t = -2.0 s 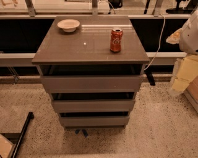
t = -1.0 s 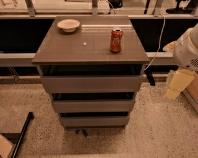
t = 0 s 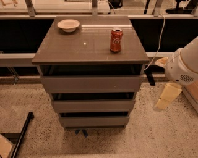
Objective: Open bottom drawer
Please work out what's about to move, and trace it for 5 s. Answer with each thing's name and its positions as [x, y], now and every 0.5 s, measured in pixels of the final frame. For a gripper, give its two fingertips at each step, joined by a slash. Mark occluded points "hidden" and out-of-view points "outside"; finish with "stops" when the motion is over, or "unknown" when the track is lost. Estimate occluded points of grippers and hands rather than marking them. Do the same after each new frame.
white robot gripper with yellow fingers: [155, 63]/[156, 109] [144, 79]/[144, 122] [134, 91]/[132, 128] [126, 100]/[124, 132] [124, 104]/[121, 134] [121, 105]/[117, 135] [119, 107]/[116, 136] [118, 108]/[116, 136] [118, 110]/[114, 137] [118, 114]/[114, 138] [118, 116]/[114, 138]

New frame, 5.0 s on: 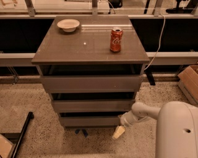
gray bottom drawer: [94, 120] [94, 120] [94, 120] [94, 120] [94, 120] [94, 121] [94, 124] [94, 127] stops
white robot gripper with yellow fingers: [118, 116]/[114, 138] [119, 116]/[114, 136] [120, 115]/[114, 134] [120, 114]/[113, 131] [119, 114]/[112, 129] [117, 116]/[112, 128] [114, 122]/[112, 127] [111, 130]/[111, 133] [109, 135]/[109, 138] [108, 135]/[109, 137] [110, 130]/[108, 139]

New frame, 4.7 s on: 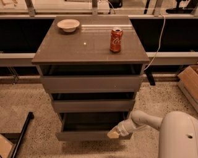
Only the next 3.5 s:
gray bottom drawer: [94, 128] [94, 128] [94, 128] [94, 128] [94, 130] [94, 133] [94, 135] [94, 136]
white robot gripper with yellow fingers: [108, 134]/[109, 136] [111, 128]/[108, 140] [113, 127]/[108, 142] [114, 128]/[108, 144] [113, 131]/[108, 143] [110, 139]/[109, 144] [109, 143]/[109, 146] [109, 145]/[109, 148]

